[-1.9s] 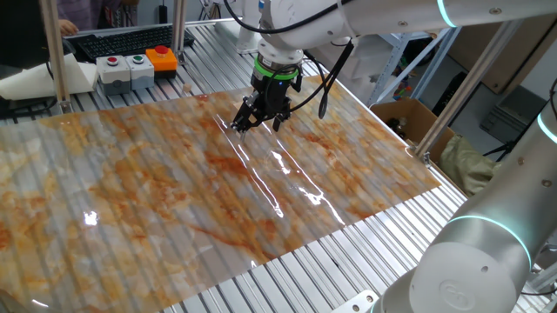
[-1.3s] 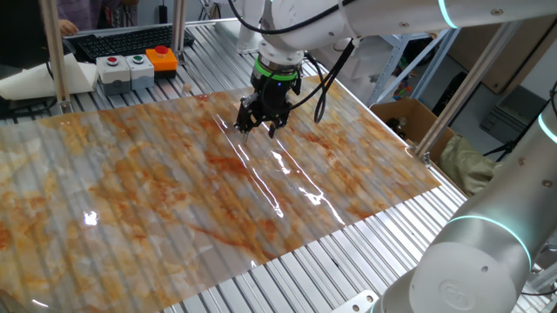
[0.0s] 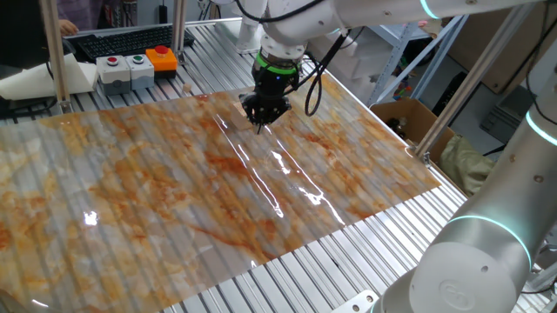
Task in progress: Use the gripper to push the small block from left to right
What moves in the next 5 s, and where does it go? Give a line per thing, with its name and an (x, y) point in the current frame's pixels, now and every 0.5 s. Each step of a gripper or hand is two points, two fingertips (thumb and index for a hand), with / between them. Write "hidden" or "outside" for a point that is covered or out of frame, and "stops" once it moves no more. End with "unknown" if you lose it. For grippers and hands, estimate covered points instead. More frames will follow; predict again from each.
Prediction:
gripper: (255, 133)/(255, 133) (257, 125)/(257, 125) (259, 117)/(259, 117) (260, 107)/(260, 107) (263, 111)/(263, 111) (262, 115)/(262, 115) stops

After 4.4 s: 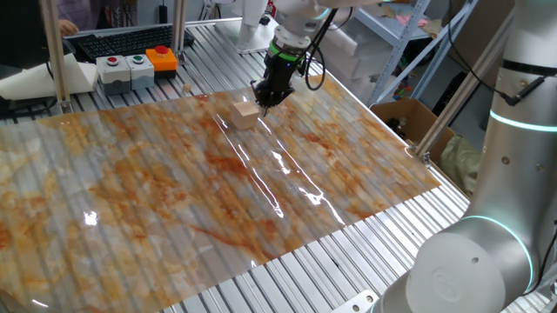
gripper: (261, 115)/(261, 115) (262, 115)/(262, 115) (262, 116)/(262, 116) (262, 115)/(262, 115) (263, 115)/(263, 115) (262, 112)/(262, 112) (261, 111)/(261, 111) (260, 103)/(260, 103) (261, 92)/(261, 92) (263, 83)/(263, 83) (264, 84)/(264, 84)

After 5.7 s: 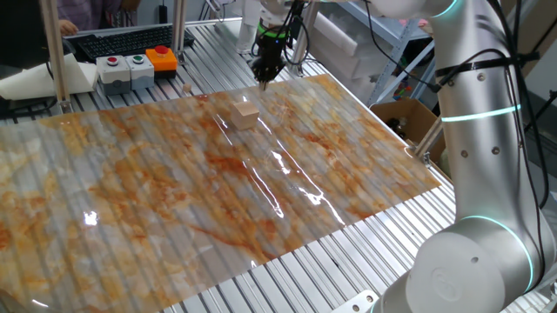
small wooden block: (245, 115) (245, 115) (245, 115) (245, 115) (245, 115) (244, 115) (244, 115) (242, 116) (239, 117) (231, 117) (225, 117)
gripper: (262, 89)/(262, 89) (260, 95)/(260, 95) (259, 98)/(259, 98) (259, 103)/(259, 103) (258, 105)/(258, 105) (258, 108)/(258, 108) (257, 112)/(257, 112) (256, 114)/(256, 114) (252, 116)/(252, 116) (246, 115)/(246, 115) (239, 116)/(239, 116)

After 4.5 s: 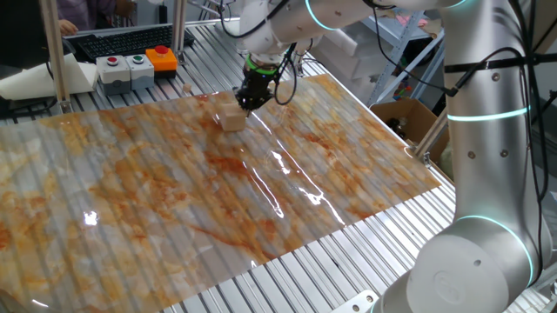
small wooden block: (231, 117) (225, 117) (221, 118) (215, 117) (215, 117) (215, 117) (214, 117) (211, 116) stops
gripper: (244, 115)/(244, 115) (238, 117)/(238, 117) (231, 121)/(231, 121) (229, 119)/(229, 119) (230, 119)/(230, 119) (230, 117)/(230, 117) (226, 113)/(226, 113) (222, 112)/(222, 112) stops

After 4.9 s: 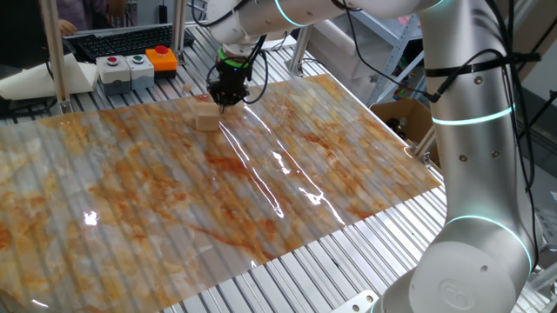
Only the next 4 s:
human hand: (75, 29)/(72, 35) (75, 29)/(72, 35) (75, 29)/(72, 35) (75, 29)/(72, 35) (75, 29)/(72, 35) (75, 29)/(72, 35) (75, 29)/(72, 35) (115, 26)/(124, 25) (149, 29)/(160, 30)
gripper: (221, 111)/(221, 111) (220, 111)/(220, 111) (221, 111)/(221, 111) (221, 111)/(221, 111) (221, 111)/(221, 111) (223, 112)/(223, 112) (229, 102)/(229, 102) (243, 86)/(243, 86) (251, 82)/(251, 82)

